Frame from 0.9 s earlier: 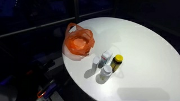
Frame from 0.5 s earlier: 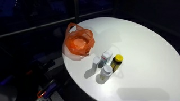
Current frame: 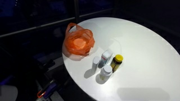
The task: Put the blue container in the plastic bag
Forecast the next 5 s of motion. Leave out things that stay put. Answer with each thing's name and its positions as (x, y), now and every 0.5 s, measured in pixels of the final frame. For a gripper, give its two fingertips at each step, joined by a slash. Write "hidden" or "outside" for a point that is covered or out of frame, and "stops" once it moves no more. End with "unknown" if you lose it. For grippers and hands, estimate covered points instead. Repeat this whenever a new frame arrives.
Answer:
white and blue container: (106, 58) (106, 58) (106, 58) (106, 58) (106, 58) (106, 58) (106, 58) (106, 58) (106, 58) (105, 57) (105, 54)
gripper: outside (94, 3)/outside (107, 24)/(91, 19) (114, 33)/(98, 28) (113, 35)/(98, 29) (115, 44)/(101, 37) (114, 53)/(102, 46) (112, 56)/(101, 48) (111, 56)/(100, 49) (108, 57)/(101, 52) (108, 54)/(103, 50)

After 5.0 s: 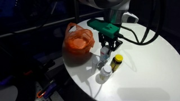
white and blue container: (105, 54) (99, 41) (93, 28) (89, 27) (85, 28) (83, 30) (84, 34) (85, 37) (87, 36) stops
orange plastic bag: (79, 40) (79, 40) (79, 40) (79, 40) (79, 40) (79, 40) (79, 40) (80, 40) (83, 39) (85, 38) (85, 38)
gripper: (108, 54)/(103, 50) (106, 39)/(100, 36) (96, 26)/(90, 24) (90, 24)/(84, 22) (90, 25)/(84, 23) (85, 29)/(79, 26) (85, 34)/(79, 32) (88, 35)/(83, 33) (91, 34)/(86, 32) (94, 34)/(83, 31) (92, 33)/(82, 29)

